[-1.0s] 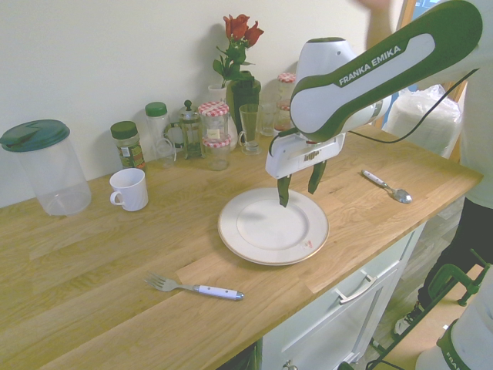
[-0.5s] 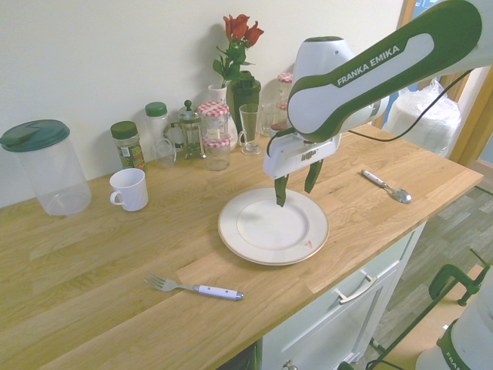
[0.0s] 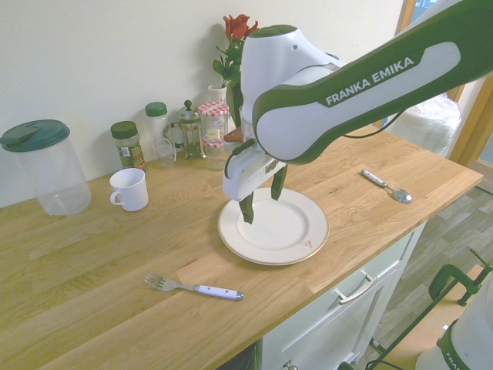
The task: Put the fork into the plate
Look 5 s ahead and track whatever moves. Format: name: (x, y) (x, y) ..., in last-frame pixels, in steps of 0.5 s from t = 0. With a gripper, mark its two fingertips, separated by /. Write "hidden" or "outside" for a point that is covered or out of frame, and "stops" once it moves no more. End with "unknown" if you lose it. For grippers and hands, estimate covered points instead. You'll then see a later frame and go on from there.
fork with white handle: (194, 288) (194, 288) (194, 288) (194, 288) (194, 288) (193, 283) (192, 275) (191, 266) (215, 224) (242, 188) (251, 199)
robot gripper: (250, 223)/(275, 200) (229, 261)/(252, 230) (215, 290)/(238, 255) (212, 301)/(234, 266) (212, 303)/(228, 272) (212, 298)/(224, 275) (211, 289)/(220, 271) (209, 280)/(216, 268) (230, 237)/(236, 229) (254, 200)/(261, 194) (262, 209)/(268, 203)

